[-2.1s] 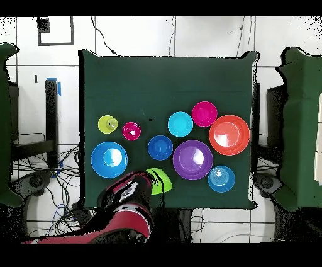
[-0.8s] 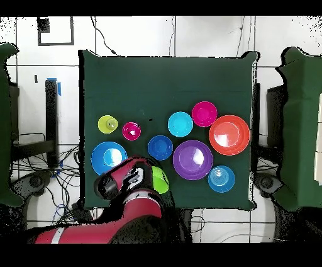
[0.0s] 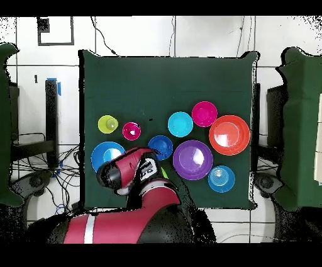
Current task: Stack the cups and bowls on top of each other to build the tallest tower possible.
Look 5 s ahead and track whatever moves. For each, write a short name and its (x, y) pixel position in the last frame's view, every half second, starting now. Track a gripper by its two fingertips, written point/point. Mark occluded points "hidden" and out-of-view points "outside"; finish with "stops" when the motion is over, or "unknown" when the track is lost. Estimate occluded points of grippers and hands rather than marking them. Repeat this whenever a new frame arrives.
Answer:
lime green bowl: (152, 177) hidden hidden (149, 177) (151, 178) (153, 178) (154, 178) (154, 177) (152, 176) (149, 173) (147, 172)
gripper: (137, 182)/(138, 182) (135, 180)/(136, 180) (134, 177)/(135, 177) (134, 177)/(135, 177) (135, 175)/(136, 175) (136, 174)/(137, 173) (136, 174)/(137, 174) (136, 174)/(137, 174) (135, 173)/(136, 173) (130, 171)/(131, 171) (129, 170)/(129, 170)

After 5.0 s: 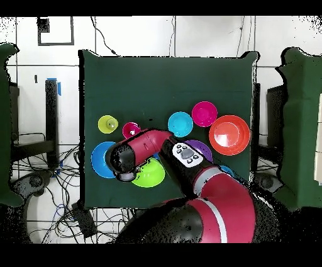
lime green bowl: (147, 172) (147, 172) (147, 170) (147, 169) (146, 169) (145, 169) (144, 169) (141, 167) (138, 165) stops
gripper: (129, 170)/(129, 170) (129, 171)/(129, 171) (129, 172)/(129, 172) (129, 172)/(129, 172) (130, 175)/(130, 175) (131, 177)/(131, 177) (133, 178)/(133, 178) (131, 176)/(131, 176) (123, 175)/(123, 175) (116, 175)/(116, 175) (119, 174)/(119, 174)

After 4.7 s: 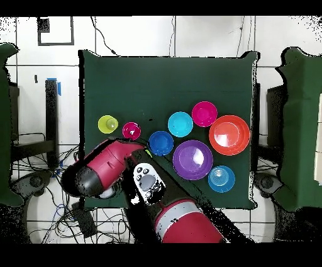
lime green bowl: (136, 163) (136, 164) (137, 162) (140, 163) (143, 165) (148, 167) (149, 166) (149, 161) (152, 158) (157, 156) (160, 154)
gripper: (118, 174)/(118, 174) (119, 174)/(119, 174) (122, 175)/(122, 175) (127, 178)/(127, 178) (133, 179)/(133, 179) (138, 181)/(138, 181) (141, 180)/(141, 180) (141, 175)/(141, 175) (144, 172)/(144, 172) (152, 170)/(152, 170) (155, 168)/(155, 168)

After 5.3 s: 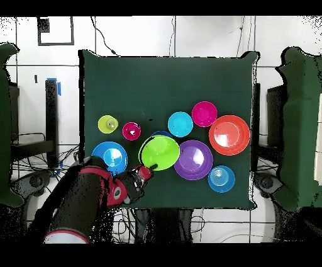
lime green bowl: (159, 153) (161, 151) (161, 150) (160, 149) (161, 149) (164, 149) (165, 152) (168, 154) (169, 153) stops

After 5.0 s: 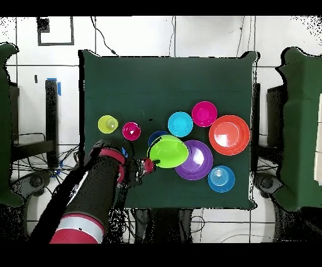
lime green bowl: (169, 151) (168, 154) (167, 158) (163, 162) (161, 165) (159, 166) (155, 166) (152, 166) (152, 164) hidden hidden
gripper: (157, 160)/(157, 160) (155, 162)/(155, 162) (154, 167)/(154, 167) (149, 170)/(149, 170) (144, 172)/(144, 172) (143, 173)/(143, 173) (140, 174)/(140, 174) (136, 175)/(136, 175) (138, 173)/(138, 173) (138, 170)/(138, 170) (138, 167)/(138, 167)

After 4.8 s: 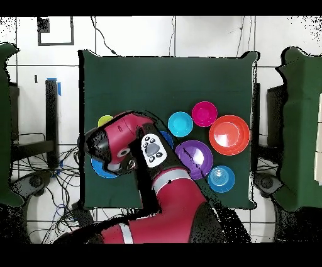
gripper: (138, 168)/(138, 168) (138, 164)/(138, 164) (138, 160)/(138, 160) (138, 159)/(138, 159) (138, 159)/(138, 159) (140, 158)/(140, 158) (143, 157)/(143, 157) (143, 156)/(143, 156) (143, 156)/(143, 156) (146, 155)/(146, 155) (150, 155)/(150, 155)

